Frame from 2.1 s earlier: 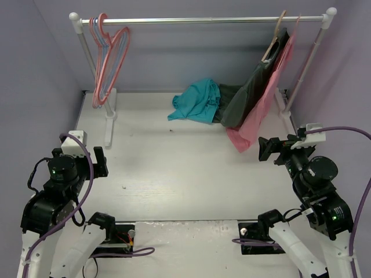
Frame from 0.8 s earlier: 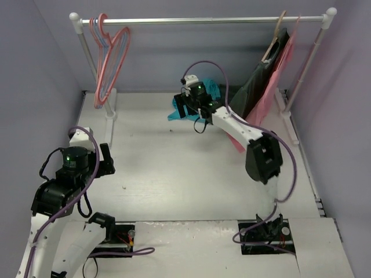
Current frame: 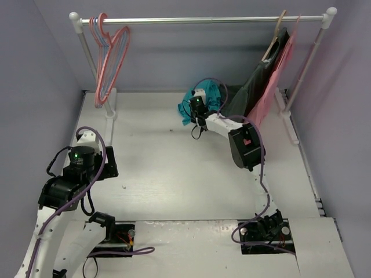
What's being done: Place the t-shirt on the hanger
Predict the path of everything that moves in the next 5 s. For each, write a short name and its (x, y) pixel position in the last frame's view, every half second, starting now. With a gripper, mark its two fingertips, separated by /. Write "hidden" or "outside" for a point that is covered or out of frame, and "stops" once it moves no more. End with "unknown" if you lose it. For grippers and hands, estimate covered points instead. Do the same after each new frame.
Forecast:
teal t-shirt: (199, 102) (200, 141) (167, 202) (161, 204) (166, 186) (178, 165) (180, 165) (180, 165) (180, 165) (178, 160) (171, 114)
robot's left gripper: (94, 168)/(116, 165) (105, 160)/(127, 158) (114, 161)/(134, 159) (120, 176)/(139, 173) (120, 173)/(139, 170) (139, 171)/(154, 170) (150, 184)/(162, 181) (159, 179)/(164, 177) (158, 180)/(160, 180) (153, 179)/(155, 178) (140, 77)/(143, 77)
robot's right gripper: (195, 118)/(198, 118) (205, 134)/(208, 133) (180, 179)/(190, 165) (178, 198)/(187, 185) (177, 167)/(179, 165) (191, 161)/(204, 156) (199, 169)/(211, 166) (200, 173)/(212, 171) (203, 167)/(212, 165) (204, 161)/(206, 161) (210, 68)/(212, 67)

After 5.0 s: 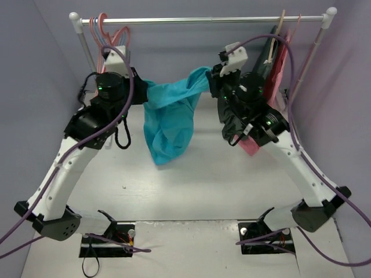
teal t-shirt: (171, 114) (173, 117) (174, 99) (171, 121) (183, 163) (184, 168) (181, 160) stops
robot's left gripper: (146, 85)/(148, 85) (131, 87)/(134, 87) (128, 53)/(131, 53) (135, 85)/(137, 86) (145, 157)/(147, 157) (147, 155)/(156, 155) (141, 109)/(157, 111) (95, 64)/(109, 64) (96, 75)/(109, 75) (106, 77)/(109, 77) (107, 74)/(110, 74)
robot's right gripper: (206, 73)/(208, 72) (209, 85)/(211, 84) (213, 41)/(216, 39) (212, 83)/(214, 82) (213, 155)/(214, 154) (196, 151)/(198, 150) (196, 131)/(209, 126) (200, 137)/(214, 130) (201, 139)/(216, 131) (200, 140)/(214, 133) (199, 142)/(213, 135)

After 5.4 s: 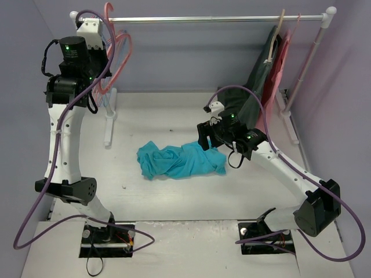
thick pink plastic hanger: (112, 54) (120, 52) (125, 55) (129, 73) (146, 123) (153, 151) (151, 154) (150, 150) (148, 147) stops
robot's left gripper: (107, 63)/(111, 63) (121, 74)/(125, 74) (118, 63)/(122, 63) (116, 85)/(120, 85) (139, 140)/(141, 141) (136, 160)/(139, 161) (135, 163)/(137, 163) (136, 162)/(139, 162) (135, 155)/(138, 155) (133, 157)/(136, 158) (134, 158)/(137, 159)
robot's right gripper: (199, 142)/(213, 135) (198, 142)/(212, 135) (198, 142)/(212, 135) (202, 143)/(214, 137) (203, 156)/(212, 153) (194, 157)/(203, 154) (188, 159)/(192, 158) (198, 162)/(201, 161) (190, 147)/(195, 145) (188, 154)/(193, 152) (191, 152)/(192, 151)

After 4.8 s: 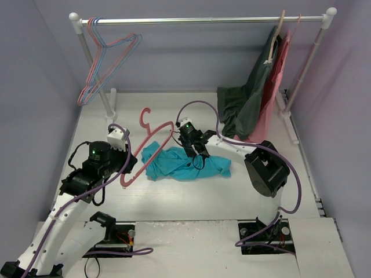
teal t-shirt: (184, 163) (184, 163) (185, 162) (188, 160) (188, 159) (189, 159) (192, 156) (194, 153) (194, 147) (194, 144) (196, 140)
thick pink plastic hanger: (147, 148) (150, 146) (156, 149) (162, 151) (163, 156) (168, 158) (172, 156) (176, 150) (180, 133) (185, 127) (187, 123)
robot's left gripper: (134, 158)/(137, 159) (135, 157)/(138, 158) (139, 160)/(142, 160) (142, 163)/(145, 164) (144, 167)/(146, 168) (148, 168)/(150, 169) (155, 165)/(157, 167) (157, 167)/(158, 168) (157, 147)/(159, 148) (167, 142)/(169, 143) (168, 140)/(170, 142)
robot's right gripper: (189, 153)/(191, 152) (194, 149)/(195, 149) (203, 148)/(204, 148) (205, 141)/(207, 141) (206, 139)/(208, 139) (204, 136)/(206, 136) (206, 128)/(208, 127) (206, 123)/(207, 122) (200, 112)/(201, 111) (199, 103)/(201, 102) (188, 110)/(189, 109)

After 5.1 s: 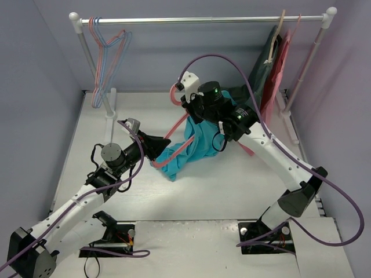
teal t-shirt: (197, 138) (199, 135) (199, 135) (198, 136) (199, 138) (200, 141) (198, 144) (196, 146) (195, 146) (198, 145) (200, 144)
thick pink plastic hanger: (188, 122) (190, 118) (190, 119) (191, 120) (194, 119) (198, 120) (203, 120) (208, 117) (209, 114) (206, 115) (203, 111)
robot's left gripper: (168, 139)/(170, 140) (169, 134)/(171, 135) (169, 134)/(171, 136) (169, 137)/(171, 139) (170, 134)/(172, 136) (173, 137)/(174, 138) (177, 134)/(178, 136) (156, 101)/(171, 109) (138, 94)/(159, 100) (120, 83)/(143, 85) (165, 132)/(182, 131)
robot's right gripper: (186, 111)/(188, 109) (185, 117)/(191, 111) (199, 110)/(214, 94) (212, 104)/(224, 83) (207, 113)/(214, 92) (205, 115)/(210, 96) (210, 111)/(213, 101) (213, 108)/(215, 104) (209, 109)/(211, 103) (210, 115)/(211, 110) (208, 111)/(210, 106)

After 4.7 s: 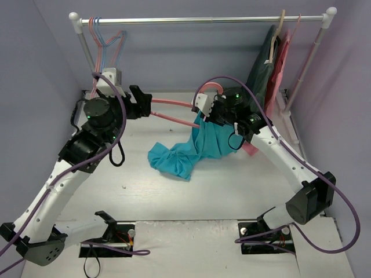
teal t-shirt: (199, 145) (201, 144) (202, 144) (202, 144) (202, 144) (202, 144) (199, 142) (193, 136) (189, 131) (182, 131) (184, 133)
thick pink plastic hanger: (206, 116) (202, 110) (203, 112) (203, 112) (203, 112) (204, 113) (205, 114) (206, 116) (204, 118) (196, 118) (193, 117)
robot's left gripper: (132, 95)/(152, 95) (167, 134)/(183, 132) (178, 136)/(191, 134) (183, 134)/(195, 132) (184, 138)/(195, 136) (180, 149)/(188, 148) (161, 137)/(167, 135) (147, 114)/(149, 113) (142, 102)/(144, 102) (138, 98)/(140, 98) (154, 103)/(157, 103)

